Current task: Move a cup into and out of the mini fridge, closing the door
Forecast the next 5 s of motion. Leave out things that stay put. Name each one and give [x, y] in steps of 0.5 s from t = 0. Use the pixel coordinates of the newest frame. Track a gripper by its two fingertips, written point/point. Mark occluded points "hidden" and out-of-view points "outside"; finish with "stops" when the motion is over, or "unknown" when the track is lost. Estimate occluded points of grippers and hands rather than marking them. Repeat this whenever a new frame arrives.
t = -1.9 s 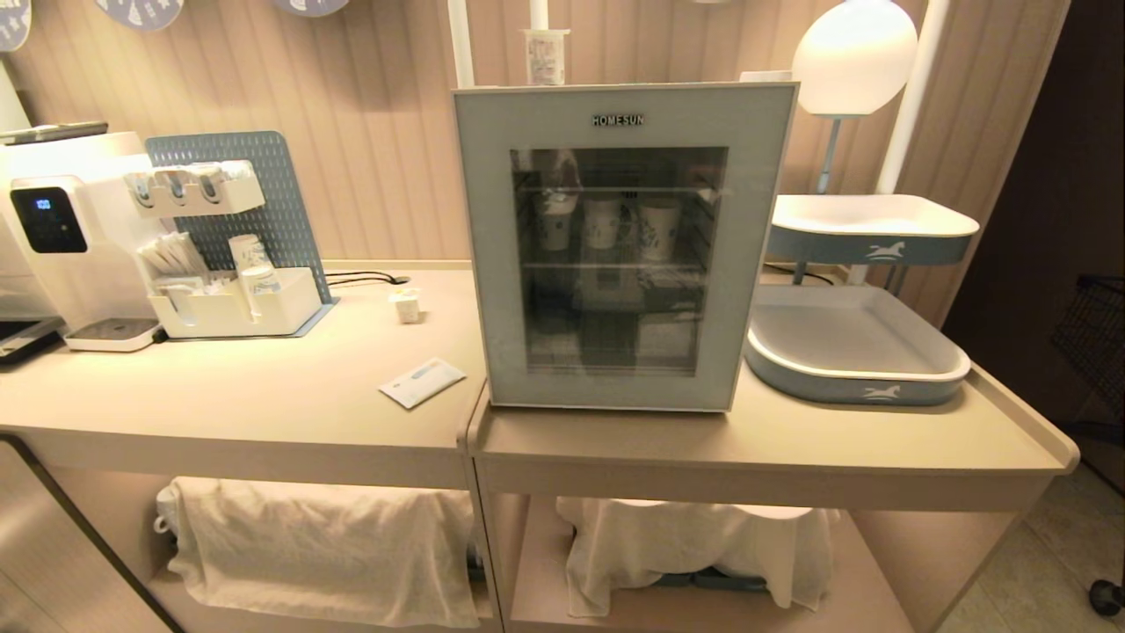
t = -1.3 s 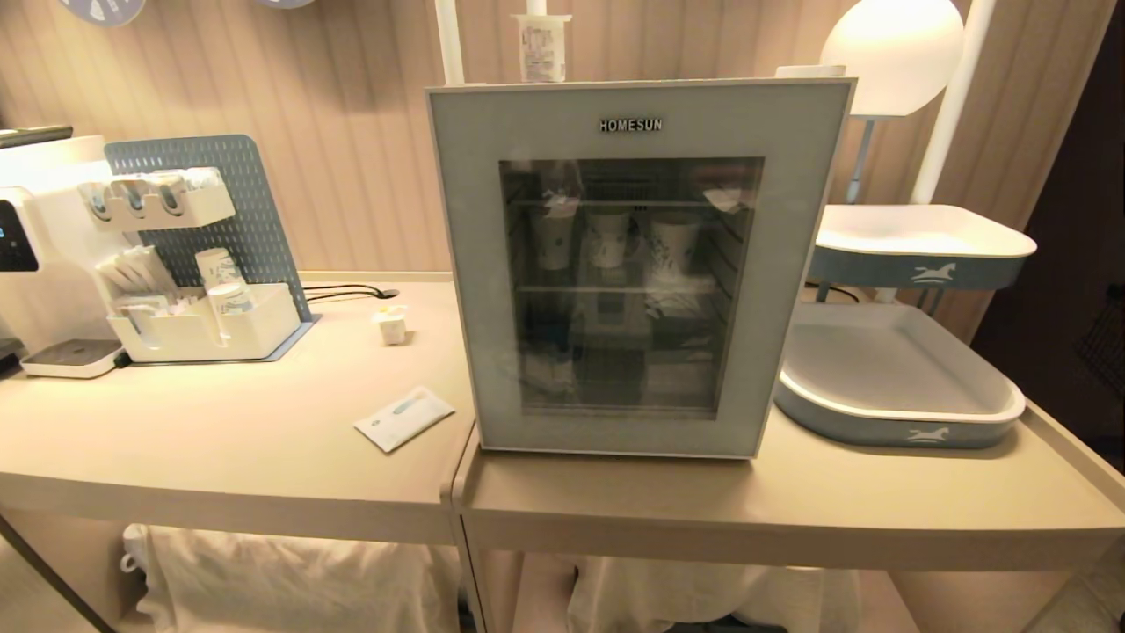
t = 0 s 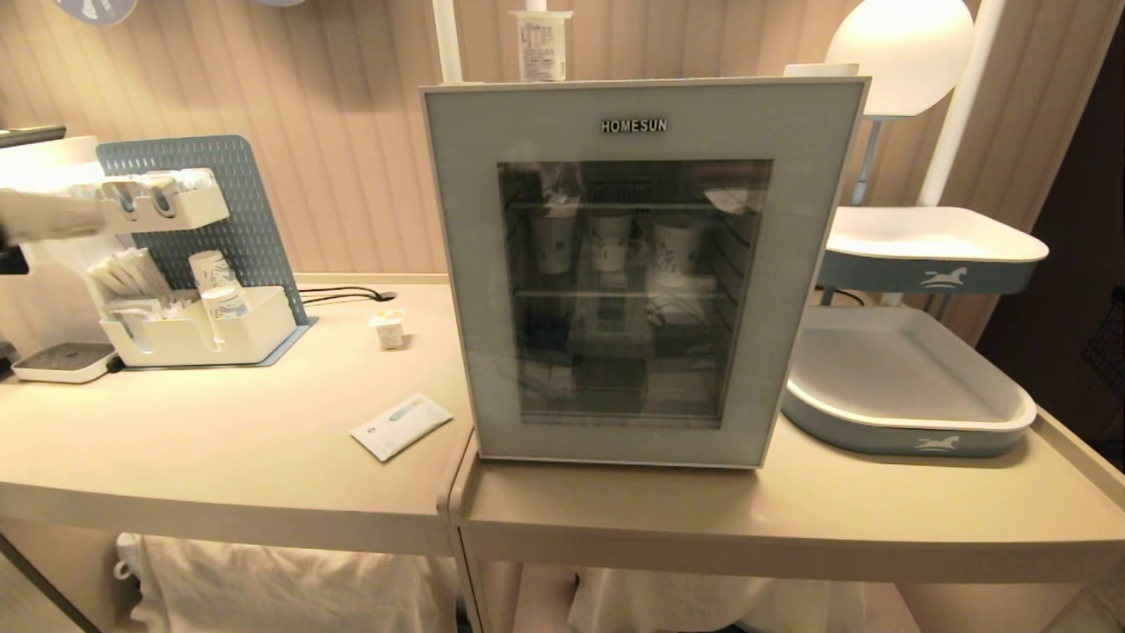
mini fridge glass door: [631, 287] [631, 287] [631, 287] [631, 287] [631, 287] [638, 288] [649, 290] [650, 299] [654, 319] [664, 346] [669, 352]
robot's left gripper: [92, 219]/[97, 217] [325, 232]/[339, 219] [375, 295]/[376, 291] [440, 273]/[439, 276] [457, 286]/[457, 290] [478, 303]/[478, 310] [493, 317]/[491, 332] [483, 334]/[476, 358] [449, 387]/[426, 431] [384, 411]/[369, 428] [458, 466]/[458, 467]

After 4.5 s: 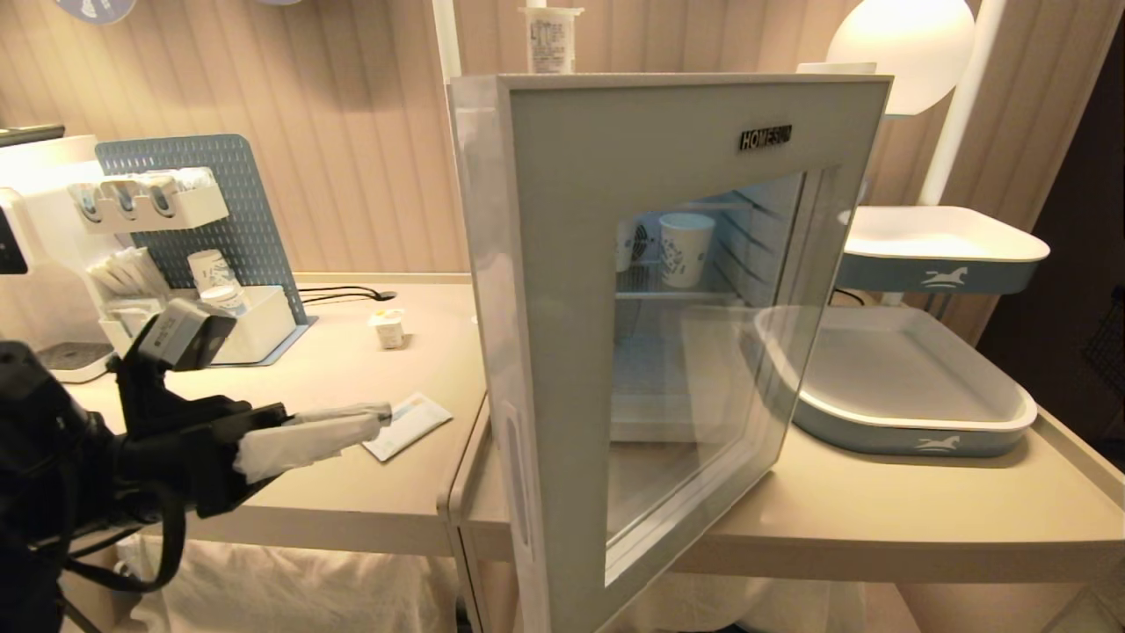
mini fridge glass door: [664, 348] [670, 352] [734, 386] [859, 401] [911, 398] [947, 392] [946, 392] [951, 391] [1000, 379] [1009, 376] [1009, 376]
robot's left gripper: [387, 413]/[373, 428] [465, 471]/[464, 471] [574, 550]/[573, 552] [605, 617]/[604, 621] outside outside outside [773, 624]/[774, 628] outside [617, 450]/[617, 451] [62, 134]/[59, 130]

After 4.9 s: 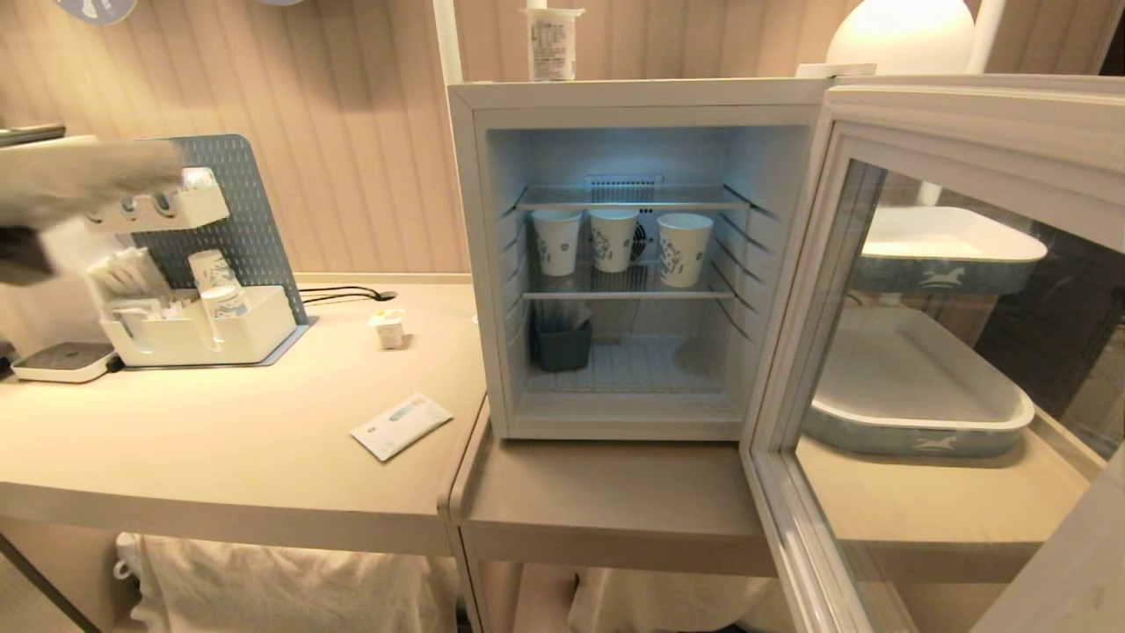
mini fridge glass door: [1009, 376] [1006, 378] [1006, 378] [1006, 378] [1006, 378] [943, 355] [891, 334] [913, 329] [983, 323] [1036, 318] [1086, 313]
white sealed yogurt cup: [552, 44] [552, 47] [552, 47] [552, 47] [552, 47] [553, 51] [555, 55] [578, 54] [650, 53] [726, 52] [797, 51]
robot's left gripper: [181, 159]/[178, 156] outside outside outside outside outside stops

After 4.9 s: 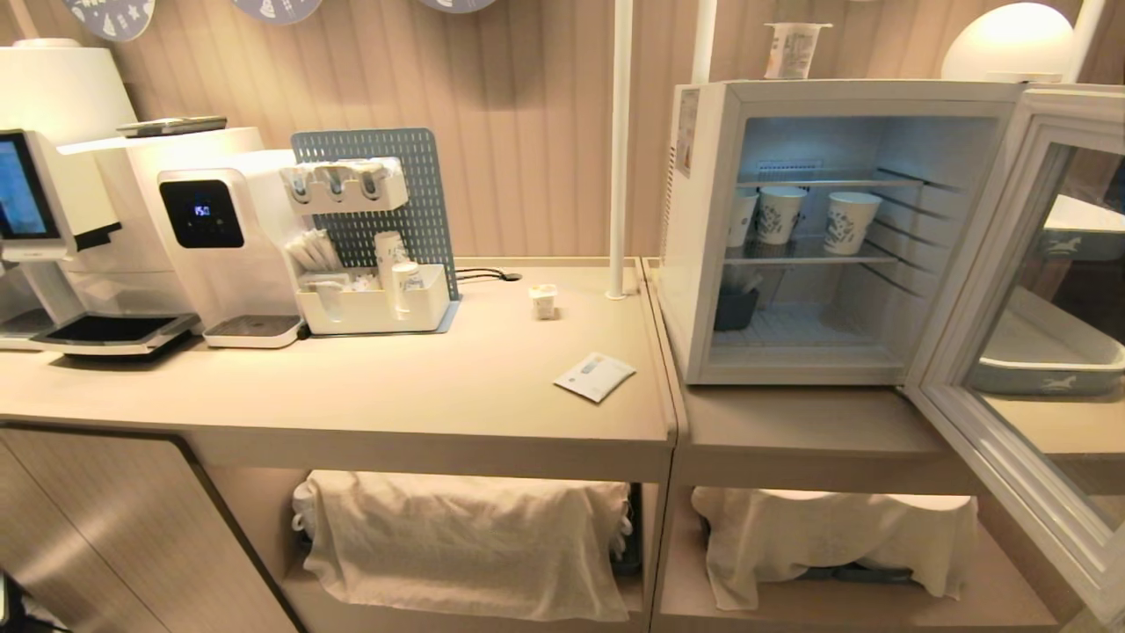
mini fridge glass door: [1083, 313] [1100, 313] [1100, 313] [1101, 325] [1104, 387] [1113, 464] [1118, 503] hidden hidden hidden hidden
white sealed yogurt cup: [793, 51] [817, 51] [817, 51] [834, 50] [916, 47] [996, 40] [1041, 37] [1069, 23] [1087, 20] [1104, 21] [1118, 21]

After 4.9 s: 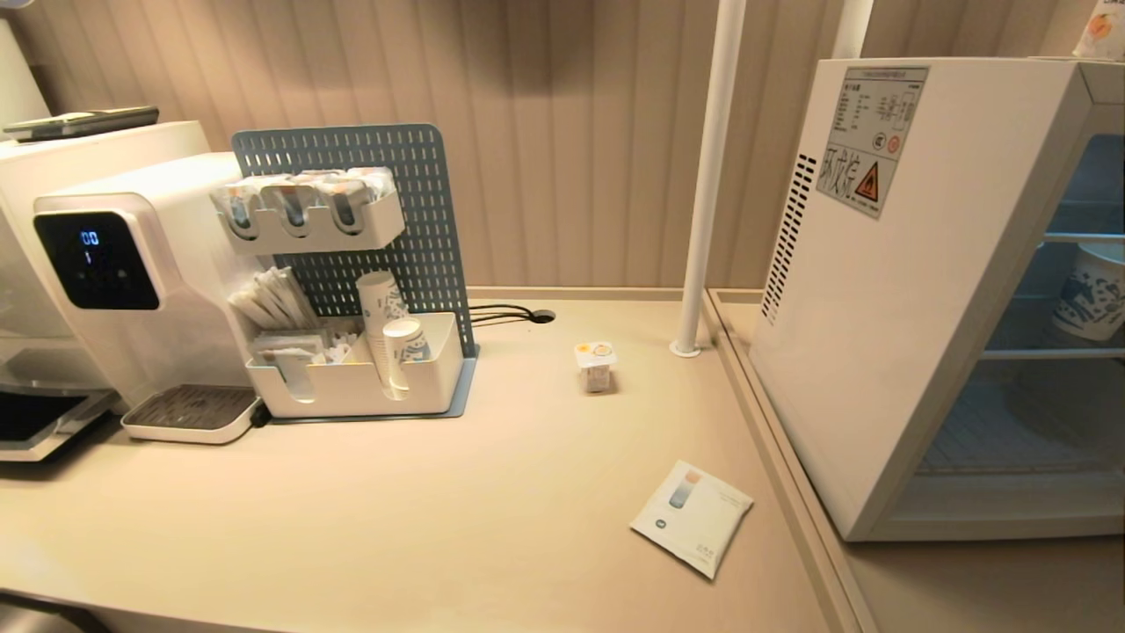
robot's right gripper: outside outside outside outside outside outside outside [1035, 2]/outside [1061, 7]/[1107, 19] outside outside

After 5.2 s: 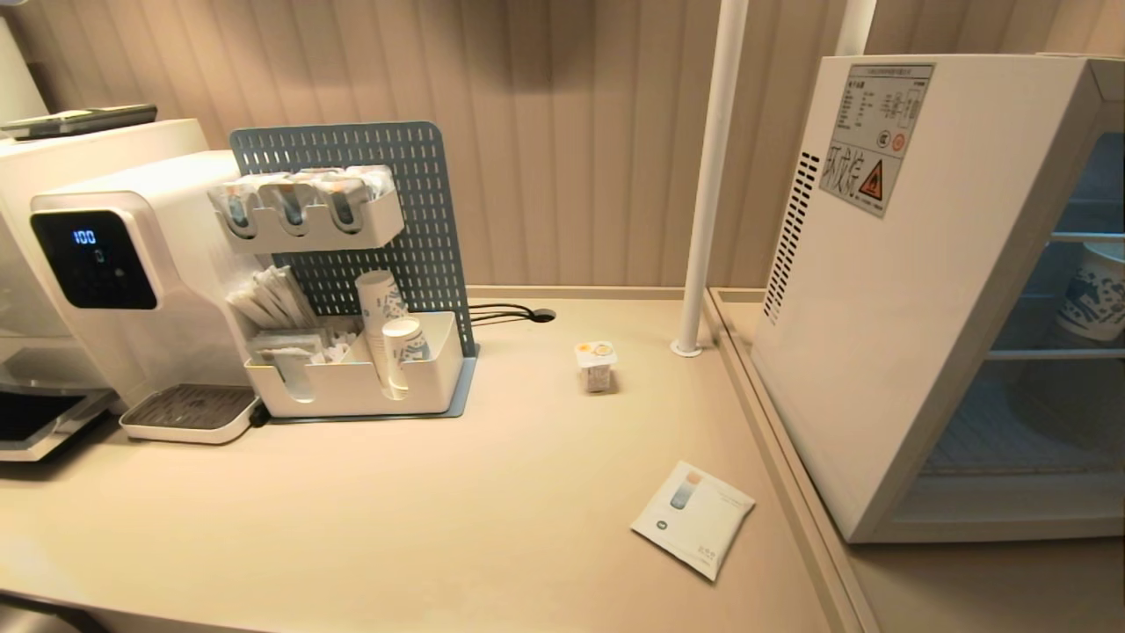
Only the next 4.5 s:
robot's right gripper: outside outside outside outside [1102, 389]/outside [1057, 336]/[1100, 346] [999, 317]/[1037, 325] [963, 319]/[997, 327] [947, 326]/[989, 335] [935, 319]/[1004, 334]

